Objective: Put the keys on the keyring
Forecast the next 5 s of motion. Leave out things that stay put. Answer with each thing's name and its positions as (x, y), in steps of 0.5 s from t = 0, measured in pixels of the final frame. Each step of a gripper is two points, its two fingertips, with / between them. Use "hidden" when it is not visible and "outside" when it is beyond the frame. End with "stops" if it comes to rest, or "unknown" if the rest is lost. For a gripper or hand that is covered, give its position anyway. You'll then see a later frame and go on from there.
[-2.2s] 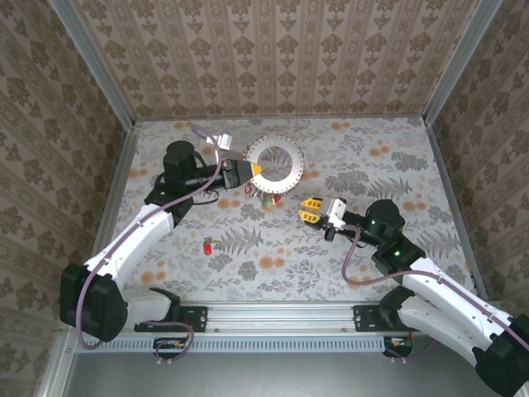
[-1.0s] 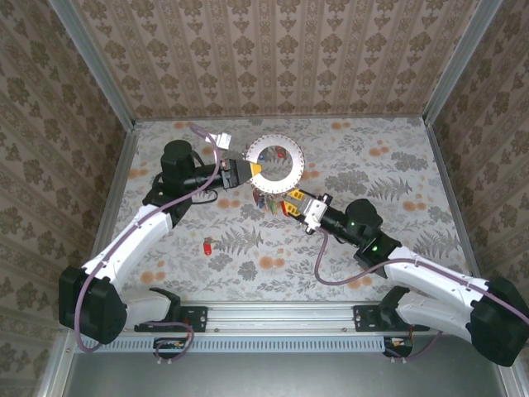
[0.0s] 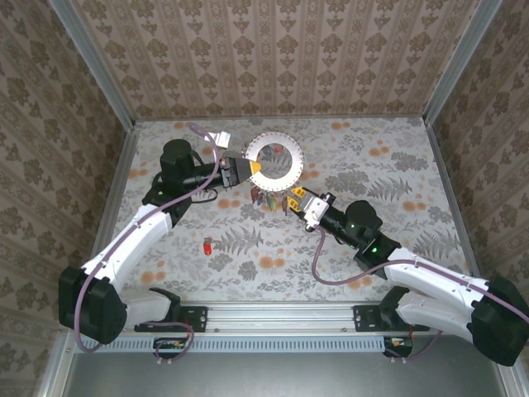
robot's right gripper: (289, 195)/(292, 190) (287, 194)/(290, 189) (284, 192)/(287, 187) (284, 195)/(290, 187) (286, 193)/(290, 188) (286, 190)/(288, 186) (286, 187)/(291, 181) (291, 177)/(295, 174) (292, 197)/(296, 192) (293, 201)/(295, 198) (287, 195)/(290, 191)

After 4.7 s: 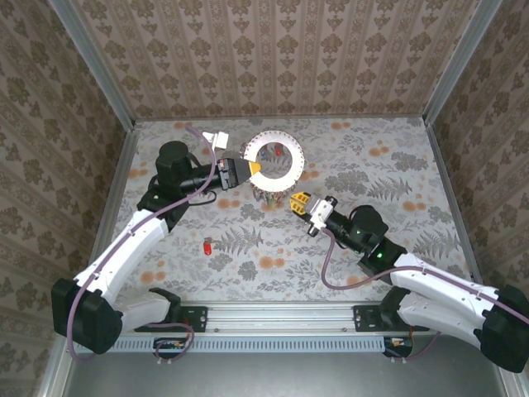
robot's left gripper: (259, 166)/(259, 166) (259, 166)/(259, 166) (259, 166)/(259, 166) (258, 166)/(258, 166) (257, 168)/(257, 168) (256, 167)/(256, 167) (256, 167)/(256, 167) (257, 168)/(257, 168) (257, 167)/(258, 167) (253, 164)/(257, 165) (236, 171)/(246, 164)
robot's right gripper: (290, 199)/(292, 196) (285, 195)/(289, 190) (285, 192)/(290, 186) (290, 187)/(290, 187) (288, 194)/(294, 187) (328, 163)/(344, 157) (311, 152)/(319, 150) (296, 148)/(300, 149) (290, 149)/(290, 149) (294, 155)/(294, 154) (278, 169)/(279, 167)

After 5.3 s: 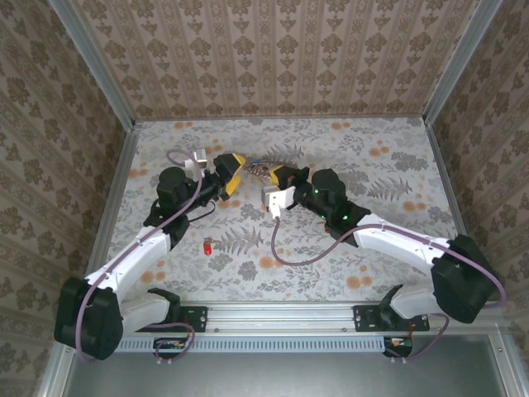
large metal keyring disc with tagged keys: (274, 170) (262, 168) (264, 165) (265, 160) (266, 154) (266, 149) (264, 149) (265, 150) (266, 154) (269, 162) (273, 173)
robot's left gripper: (239, 177)/(243, 160) (250, 176)/(251, 162) (253, 165)/(253, 163) (247, 144)/(247, 144) (254, 147)/(253, 148) (252, 149)/(252, 149) (250, 149)/(249, 150) (251, 151)/(250, 151) (253, 155)/(253, 155) (255, 155)/(255, 155) (236, 157)/(239, 156)
robot's right gripper: (270, 173)/(270, 171) (259, 173)/(259, 172) (264, 185)/(264, 177) (316, 155)/(329, 144) (321, 152)/(331, 147) (317, 167)/(325, 157) (299, 191)/(305, 175) (311, 148)/(323, 137) (292, 140)/(300, 134) (282, 144)/(283, 143) (287, 149)/(288, 149)

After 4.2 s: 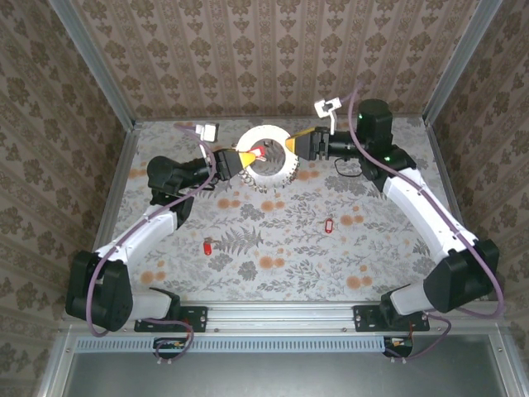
large metal keyring disc with tagged keys: (267, 156) (270, 166) (274, 177) (275, 184) (272, 186) (268, 176) (263, 160) (263, 156) (264, 152) stops
robot's left gripper: (254, 156)/(254, 156) (254, 152)/(253, 154) (218, 163)/(233, 160) (236, 175)/(248, 178) (255, 183)/(258, 185) (257, 178)/(258, 178) (249, 162)/(250, 162) (248, 152)/(248, 152) stops
robot's right gripper: (286, 143)/(292, 139) (283, 143)/(284, 143) (284, 157)/(285, 156) (282, 171)/(283, 170) (281, 171)/(281, 170) (287, 163)/(291, 157) (303, 181)/(309, 171) (269, 204)/(273, 195) (269, 194)/(274, 186) (276, 195)/(281, 187) (281, 200)/(286, 192)

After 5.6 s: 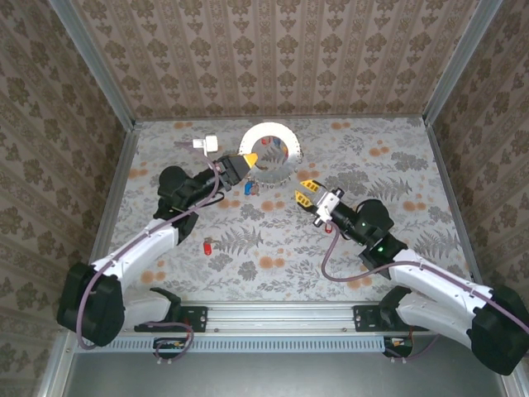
large metal keyring disc with tagged keys: (269, 153) (272, 152) (273, 154) (274, 154) (274, 154) (274, 154) (276, 164) (280, 184) (284, 205) (283, 219) (278, 226)
robot's left gripper: (255, 155)/(255, 155) (257, 154)/(257, 154) (258, 156)/(258, 156) (259, 155)/(259, 156) (259, 155)/(259, 156) (259, 155)/(259, 156) (259, 156)/(259, 156) (250, 157)/(252, 157) (240, 195)/(247, 190) (230, 199)/(240, 199) (244, 203)/(249, 208)
robot's right gripper: (296, 189)/(301, 183) (291, 190)/(295, 184) (296, 183)/(301, 176) (299, 178)/(302, 173) (295, 177)/(301, 170) (295, 175)/(299, 171) (299, 171)/(299, 170) (296, 173)/(297, 172) (290, 185)/(290, 185) (281, 208)/(281, 207) (279, 215)/(279, 214)

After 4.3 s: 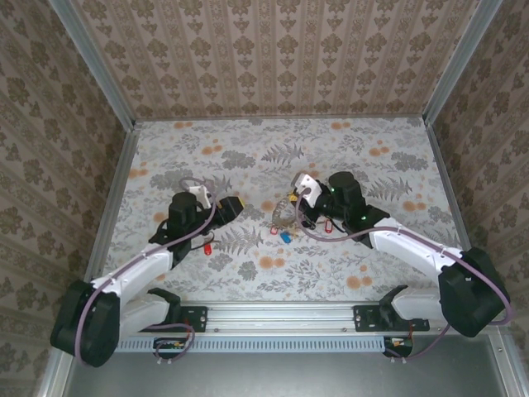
large metal keyring disc with tagged keys: (286, 216) (281, 223) (275, 230) (271, 236) (272, 236) (272, 236) (273, 235) (276, 234) stops
robot's left gripper: (234, 207)/(243, 202) (232, 195)/(241, 198) (259, 207)/(262, 213) (271, 212)/(271, 217) (274, 215)/(274, 218) (274, 212)/(274, 218) (276, 218)/(276, 218) stops
robot's right gripper: (289, 196)/(289, 196) (270, 227)/(270, 227) (275, 219)/(276, 219) (277, 217)/(277, 217) (277, 218)/(277, 217) (277, 218)/(277, 217) (278, 219)/(278, 218) (282, 218)/(283, 214) stops

